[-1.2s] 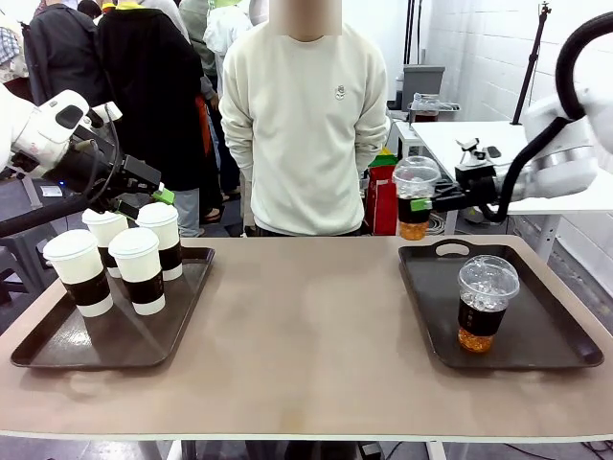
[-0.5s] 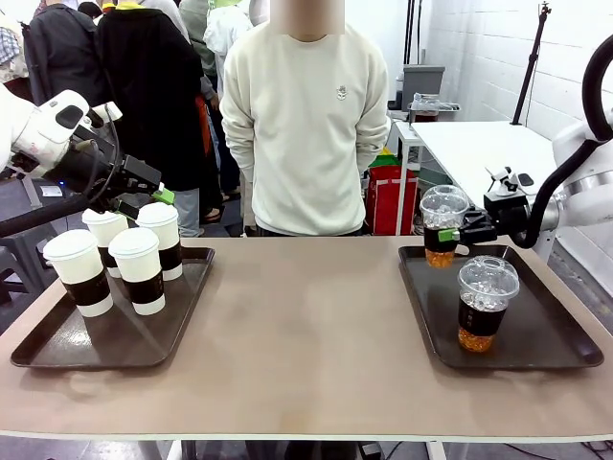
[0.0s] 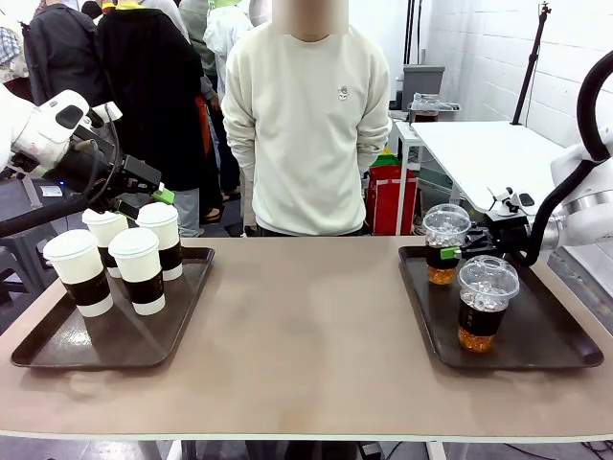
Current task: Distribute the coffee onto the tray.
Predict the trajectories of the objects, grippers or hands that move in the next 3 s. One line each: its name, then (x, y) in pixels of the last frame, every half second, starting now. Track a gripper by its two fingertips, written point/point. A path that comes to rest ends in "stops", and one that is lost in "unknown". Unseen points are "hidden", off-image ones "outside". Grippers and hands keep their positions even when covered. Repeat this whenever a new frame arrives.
robot's right gripper: (435, 241)/(441, 254) (435, 245)/(442, 257) (438, 244)/(448, 259) (455, 243)/(464, 257) (471, 246)/(479, 258) stops

